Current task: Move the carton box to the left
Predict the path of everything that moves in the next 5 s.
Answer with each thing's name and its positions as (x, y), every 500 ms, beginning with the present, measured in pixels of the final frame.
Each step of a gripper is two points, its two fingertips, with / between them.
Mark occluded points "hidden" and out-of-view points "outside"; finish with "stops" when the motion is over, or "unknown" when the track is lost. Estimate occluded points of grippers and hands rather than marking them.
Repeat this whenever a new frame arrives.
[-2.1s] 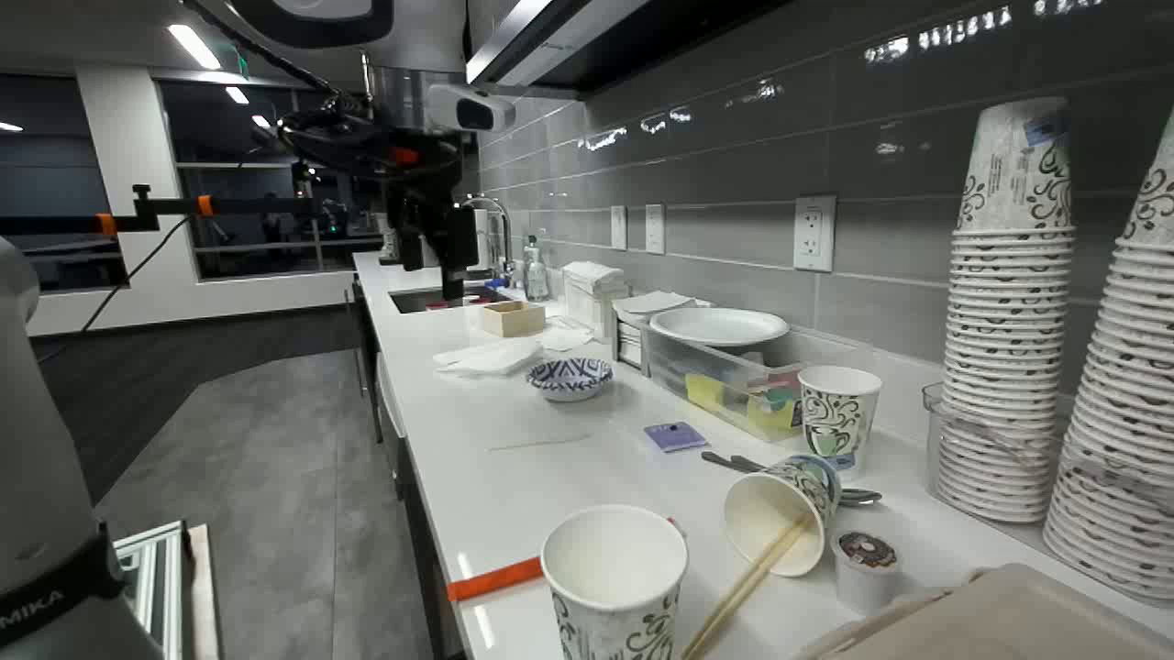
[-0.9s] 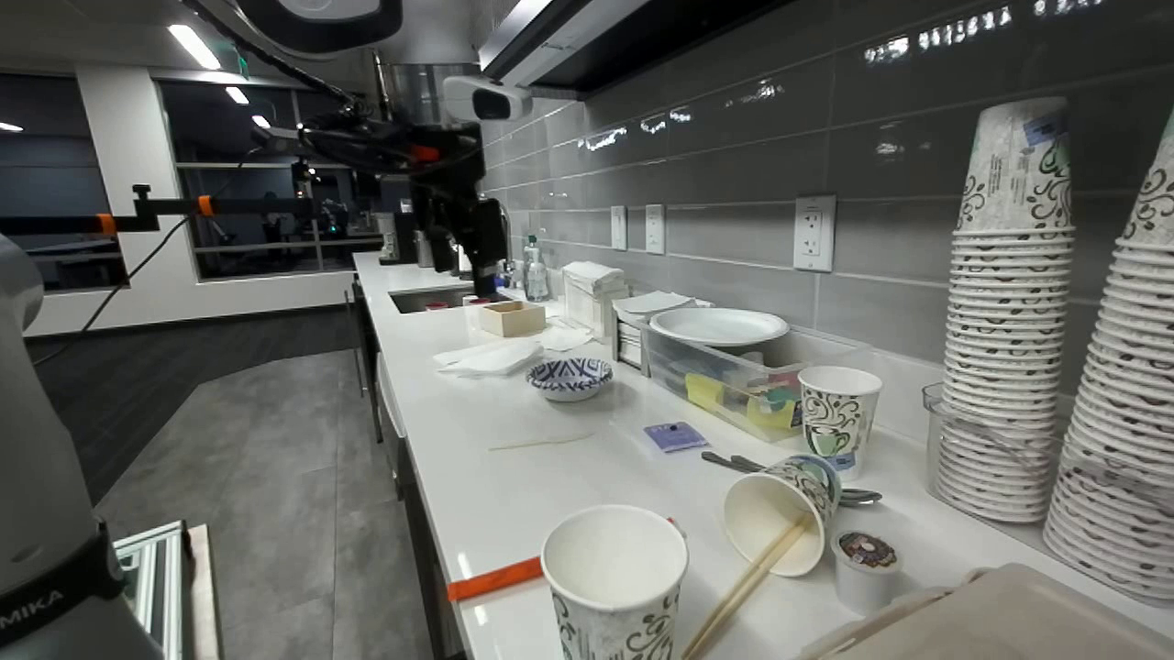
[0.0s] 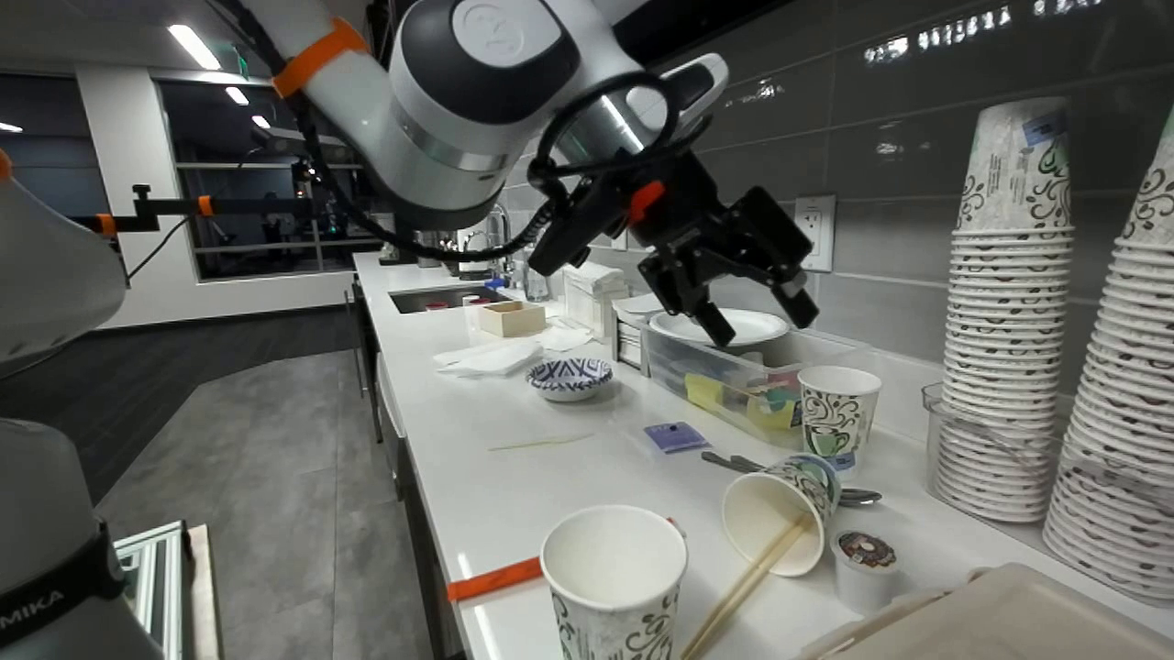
gripper: (800, 322)/(725, 342) (885, 356)/(798, 408) (836, 481)/(765, 509) (872, 533)/(796, 546) (897, 572)/(818, 575) (881, 604)/(851, 600) (887, 618)/(865, 614) (917, 609)/(872, 603) (923, 623)/(885, 617) (930, 650)/(888, 641) (901, 655)/(897, 654)

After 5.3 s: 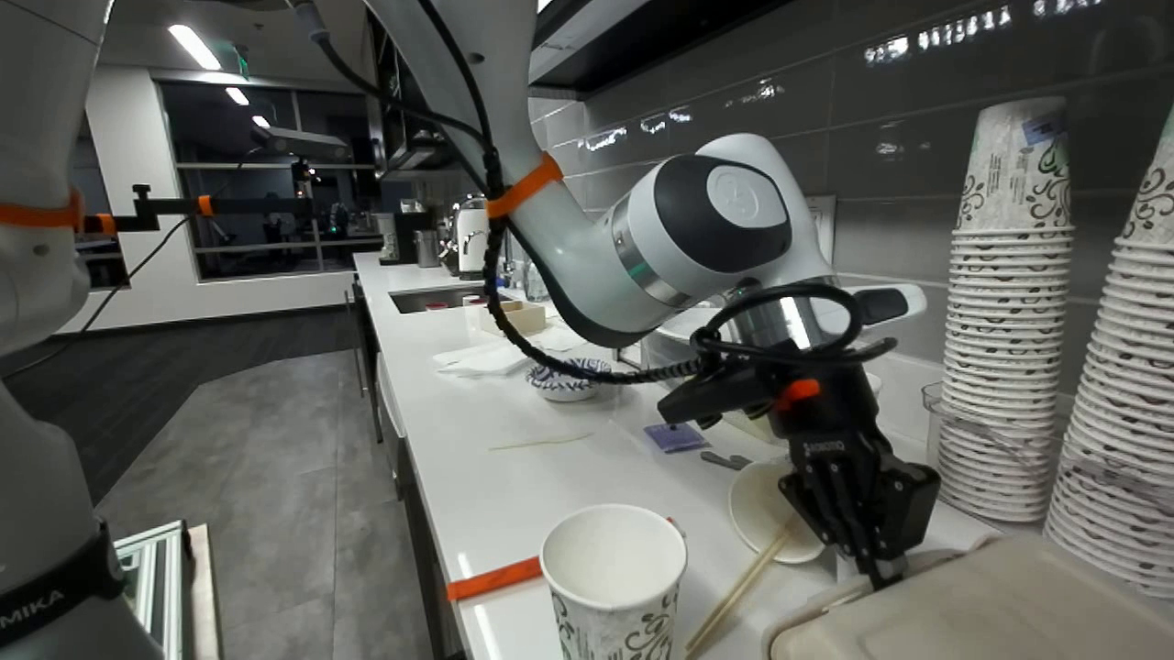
beige clamshell carton box: (1000, 632) (994, 579) (922, 504) (769, 415) (654, 361) (577, 324) (583, 324) (614, 348) (624, 379) (619, 410) (614, 440)
gripper: (897, 613)/(894, 612) (903, 509)/(899, 509) (821, 427)/(818, 428) (684, 381)/(682, 383) (559, 363)/(557, 364) (534, 309)/(532, 311) (535, 313)/(534, 314) (556, 341)/(555, 342) (566, 396)/(564, 398) (558, 449)/(556, 450) (547, 451)/(545, 452)

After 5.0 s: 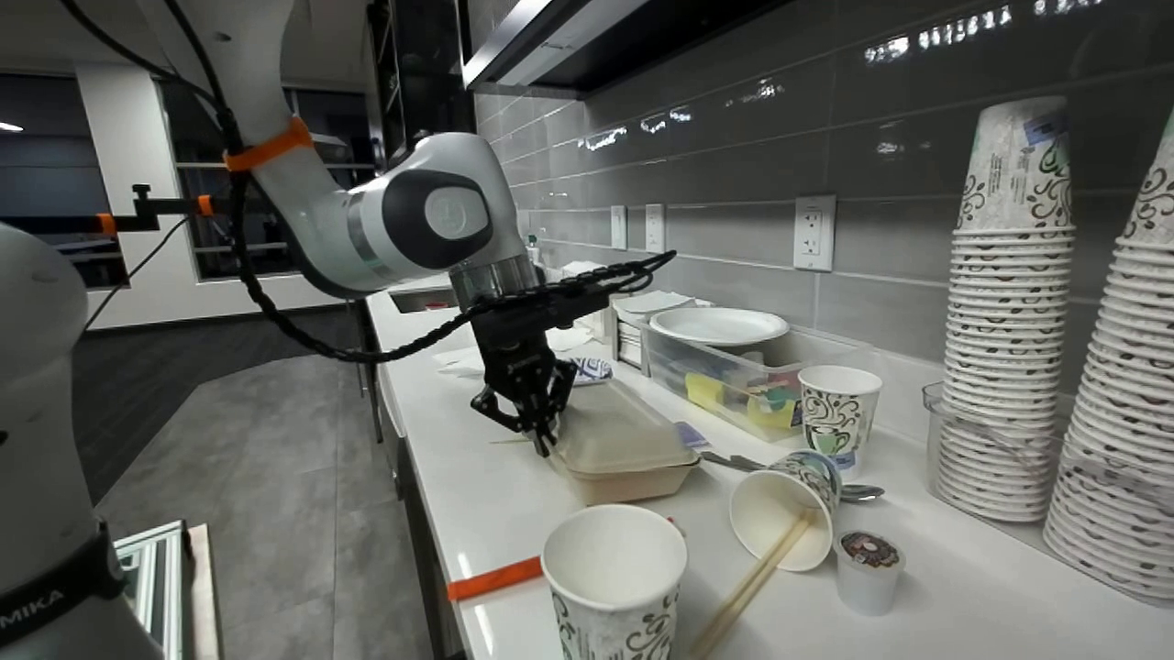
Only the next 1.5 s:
beige clamshell carton box: (614, 440) (599, 447) (584, 454) (570, 460)
gripper: (547, 451)/(545, 452) (517, 445)/(501, 450) (489, 410)/(423, 420) (487, 305)/(405, 317)

